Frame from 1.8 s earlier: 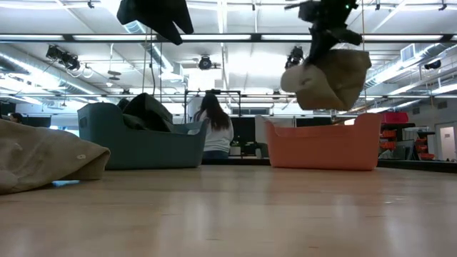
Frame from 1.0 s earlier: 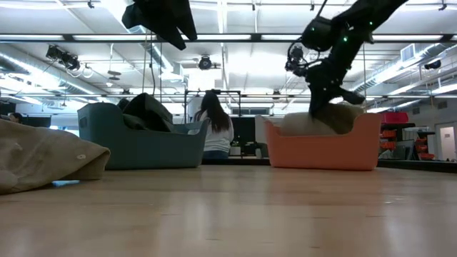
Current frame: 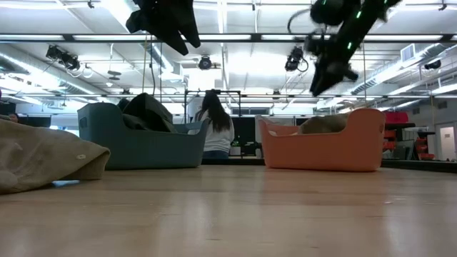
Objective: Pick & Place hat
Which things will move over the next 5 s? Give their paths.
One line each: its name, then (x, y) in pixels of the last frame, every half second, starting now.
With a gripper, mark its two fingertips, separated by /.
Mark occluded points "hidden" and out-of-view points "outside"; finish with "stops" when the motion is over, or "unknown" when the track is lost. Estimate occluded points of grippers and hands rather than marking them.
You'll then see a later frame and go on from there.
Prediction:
tan cloth hat: hidden hidden hidden hidden hidden hidden (418, 45) (356, 66) (333, 94) (337, 129) (336, 131)
robot's right gripper: (313, 95)/(311, 91) (373, 16)/(363, 30) outside outside outside outside (415, 27)/(414, 27) (346, 49)/(346, 49) (321, 85)/(321, 85) (336, 125)/(336, 125) (331, 125)/(323, 121)

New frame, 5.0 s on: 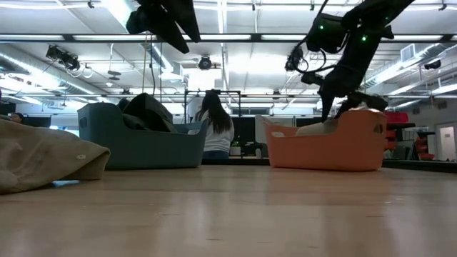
tan cloth hat: (34, 156) (34, 156) (34, 156) (33, 157) (30, 159) (130, 103) (231, 54) (249, 68) (280, 78) (316, 76) (332, 105)
robot's left gripper: (188, 53)/(199, 42) (140, 41)/(152, 22) (45, 77)/(58, 77) outside outside (97, 87)/(97, 87) (210, 51)/(211, 50) (226, 45)/(228, 42) (218, 59)/(225, 53) (215, 66)/(223, 59) (216, 70)/(225, 64)
robot's right gripper: (331, 125)/(323, 121) (321, 84)/(314, 81) (296, 27)/(290, 32) (304, 9)/(292, 20) (270, 11)/(262, 24) outside/(212, 11) (218, 25)/(209, 38) (232, 63)/(228, 66) (263, 91)/(263, 91) (306, 56)/(306, 56) (318, 96)/(318, 96)

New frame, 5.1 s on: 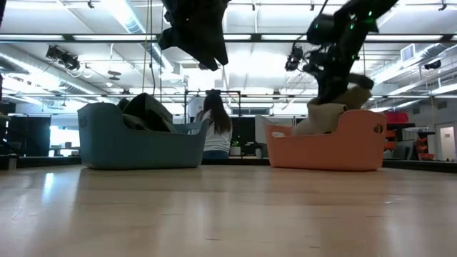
robot's left gripper: (216, 70)/(225, 64) (216, 72)/(225, 66) (214, 36)/(222, 28) outside outside (121, 24)/(124, 12) (114, 43)/(116, 32) (115, 48)/(115, 36) (121, 60)/(121, 48) (124, 76)/(124, 65) (124, 78)/(124, 69)
robot's right gripper: (319, 105)/(319, 105) (312, 117)/(309, 115) (326, 78)/(323, 77) outside outside outside outside outside/(373, 1) (367, 14)/(359, 25) (360, 33)/(353, 44) (357, 48)/(351, 58)

